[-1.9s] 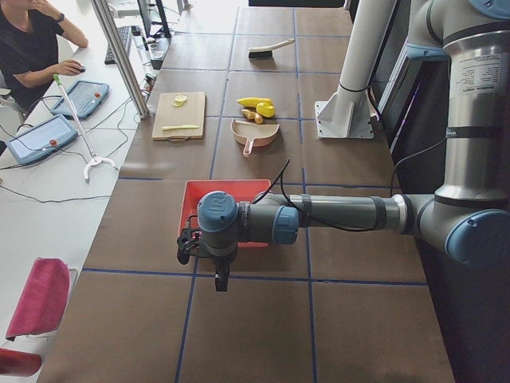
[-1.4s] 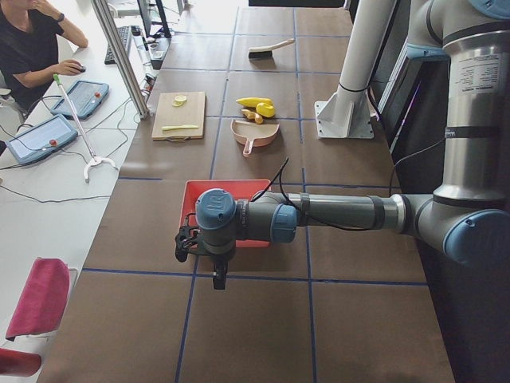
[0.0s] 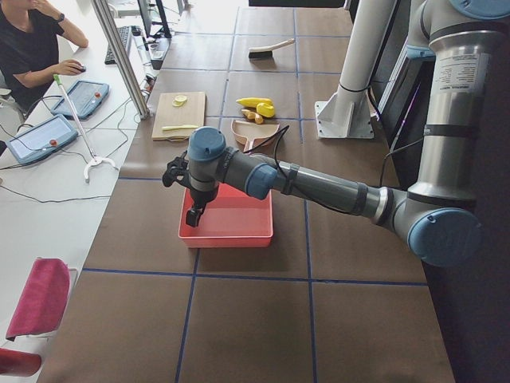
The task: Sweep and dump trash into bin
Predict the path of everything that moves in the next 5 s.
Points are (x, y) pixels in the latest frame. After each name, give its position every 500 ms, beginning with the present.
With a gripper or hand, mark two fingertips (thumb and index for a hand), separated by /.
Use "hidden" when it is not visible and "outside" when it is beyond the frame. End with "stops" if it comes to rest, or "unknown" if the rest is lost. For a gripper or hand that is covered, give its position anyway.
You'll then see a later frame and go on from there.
robot's left gripper: (196, 224)/(209, 201) (194, 182)/(211, 165) (205, 158)/(223, 144) (215, 146)/(233, 133) (217, 146)/(234, 134) (219, 150)/(237, 137) (220, 148)/(238, 136) (220, 148)/(238, 136) (220, 149)/(238, 137) (223, 144)/(241, 133) (228, 140)/(249, 134)
robot's right gripper: outside outside (255, 12)/(256, 6) (266, 30)/(266, 24) (273, 43)/(273, 37) (278, 48)/(278, 41) (280, 49)/(280, 44) stops

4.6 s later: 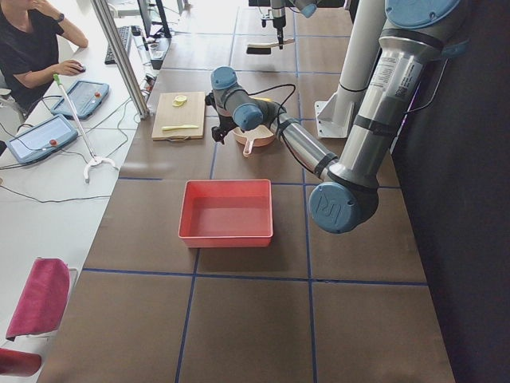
hand brush with black bristles: (265, 47) (263, 47) (261, 48) (260, 49) (258, 49) (257, 50) (257, 50) (256, 51) (256, 54) (256, 57) (258, 63)
robot's left gripper: (224, 143)/(242, 132) (229, 139)/(250, 134) (234, 140)/(255, 139) (239, 139)/(259, 139) (240, 141)/(259, 142) (241, 147)/(261, 147) (243, 149)/(261, 149) (245, 151)/(253, 151) (243, 150)/(250, 150) (248, 147)/(255, 147) (251, 146)/(258, 147)
robot's right gripper: (282, 48)/(282, 46) (280, 48)/(280, 46) (278, 49)/(278, 47) (276, 50)/(276, 48) (274, 51)/(274, 49) (274, 51)/(274, 49) (274, 51)/(273, 49) (273, 51)/(273, 49) (272, 53)/(272, 51) (273, 57)/(273, 55) (275, 62)/(275, 60)

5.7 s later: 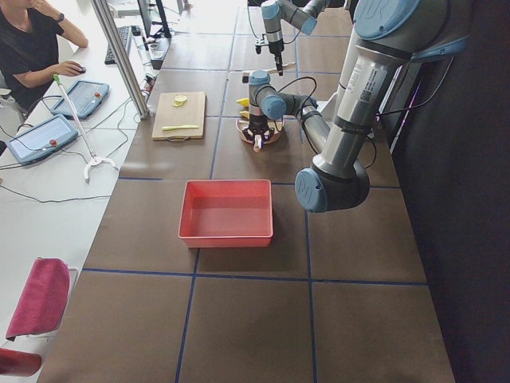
hand brush with black bristles: (264, 74) (266, 81) (268, 88) (269, 92) (269, 92) (268, 97) (267, 103) (265, 109) (263, 110) (260, 109) (257, 108)
yellow corn cob: (254, 102) (254, 102) (254, 102) (254, 103) (254, 104) (253, 109) (253, 115) (253, 121) stops
yellow toy potato: hidden hidden hidden hidden (265, 113) (267, 117) (268, 122) (270, 126) stops
tan ginger root: (252, 116) (252, 116) (252, 116) (252, 116) (251, 116) (251, 120) (252, 125) (252, 130) stops
robot's right gripper: (282, 75)/(282, 72) (283, 82)/(283, 79) (287, 87)/(287, 84) (286, 91)/(286, 88) (287, 92)/(286, 89) (288, 95)/(287, 91) (287, 102)/(287, 98) (287, 111)/(286, 108) (286, 115)/(286, 111) (284, 112)/(283, 109) (279, 109)/(279, 106)

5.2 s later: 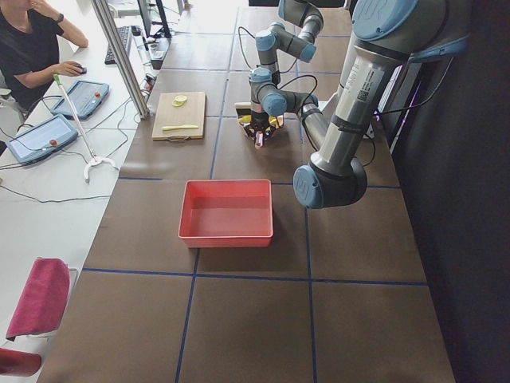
beige dustpan: (260, 127) (258, 123) (255, 118) (252, 115) (246, 114) (240, 113) (229, 128) (219, 145) (217, 170) (215, 196) (214, 221)
hand brush with black bristles: (257, 108) (255, 93) (254, 77) (251, 63) (245, 50) (238, 37) (235, 29) (232, 21) (236, 21) (241, 21) (245, 21)
yellow corn cob: (257, 120) (254, 116) (251, 112) (247, 108) (241, 107) (235, 106) (225, 122) (214, 138) (213, 162) (212, 185) (211, 208)
yellow toy potato: (272, 124) hidden hidden hidden hidden hidden hidden hidden hidden hidden (237, 215)
tan ginger root: (255, 128) (252, 123) (250, 119) (247, 116) (241, 115) (235, 114) (226, 131) (217, 149) (216, 174) (216, 198) (215, 223)
robot's left gripper: (256, 143)/(263, 144) (259, 141)/(265, 141) (259, 140)/(265, 140) (251, 132)/(257, 132) (247, 131)/(254, 130) (247, 136)/(255, 134) (244, 149)/(253, 147) (240, 173)/(249, 169) (247, 202)/(255, 196) (251, 228)/(259, 222) (244, 247)/(253, 242)
robot's right gripper: (278, 107)/(278, 104) (279, 97)/(279, 94) (278, 81)/(278, 79) (269, 67)/(270, 64) (262, 52)/(262, 49) (257, 38)/(257, 35) (253, 28)/(252, 25) (250, 21)/(249, 18) (252, 18)/(251, 15) (258, 18)/(257, 16) (262, 19)/(261, 17)

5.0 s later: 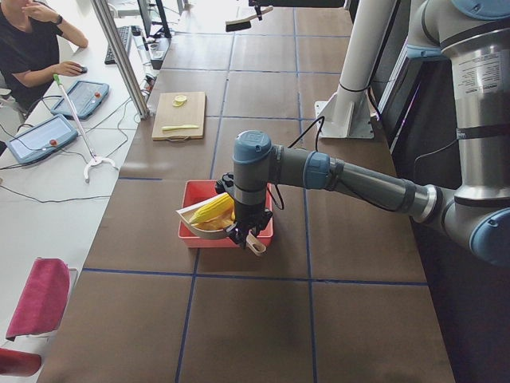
beige dustpan: (214, 222) (210, 223) (206, 224) (203, 225) (203, 223) (204, 222) (204, 221) stops
hand brush with black bristles: (245, 21) (250, 26) (255, 30) (260, 35) (263, 39) (264, 43) (264, 46) (265, 48) stops
tan ginger root: (215, 223) (215, 220) (214, 217) (216, 215) (227, 217) (236, 211) (246, 205) (252, 201) stops
human hand on the left: (28, 3)/(22, 8) (28, 4)/(24, 6) (28, 5)/(25, 3) (28, 6)/(26, 2) (28, 6)/(26, 2) (28, 6)/(26, 2) (28, 6)/(26, 2) (28, 6)/(27, 1) (30, 6)/(28, 1) stops
robot's left gripper: (244, 248)/(253, 243) (235, 253)/(244, 249) (231, 250)/(241, 247) (229, 248)/(239, 245) (229, 243)/(239, 241) (228, 241)/(238, 239) (228, 240)/(238, 239) (226, 241)/(236, 239) (222, 236)/(232, 235) (224, 228)/(234, 228) (223, 233)/(234, 233)
robot's right gripper: (262, 19)/(261, 17) (266, 21)/(266, 19) (271, 27)/(270, 25) (275, 35)/(276, 32) (279, 38)/(279, 36) (279, 44)/(280, 42) (280, 47)/(280, 45) (280, 48)/(281, 43) stops

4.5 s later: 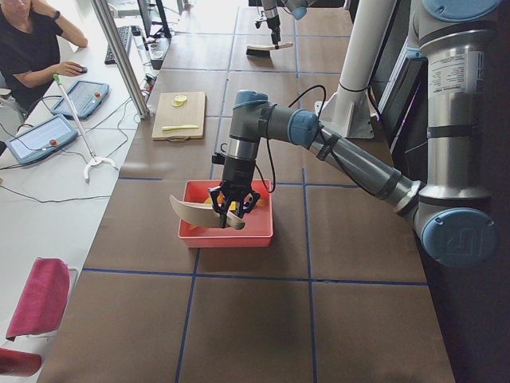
beige dustpan: (203, 214) (203, 217) (204, 221) (205, 218) (211, 192) (216, 166) (228, 150) (243, 140) (259, 129) stops
yellow toy potato: (238, 207) (243, 209) (248, 212) (252, 214) stops
robot's left gripper: (224, 228)/(234, 228) (223, 232)/(234, 233) (222, 233)/(234, 235) (221, 231)/(233, 233) (224, 214)/(235, 215) (231, 189)/(241, 189) (237, 160)/(247, 159) (252, 148)/(260, 147) (259, 148)/(267, 147) (252, 151)/(259, 151) (252, 151)/(259, 152)
robot's right gripper: (279, 48)/(280, 40) (279, 48)/(280, 40) (277, 45)/(278, 38) (264, 31)/(267, 25) (257, 19)/(259, 13) (256, 10)/(255, 3) (260, 4)/outside stops

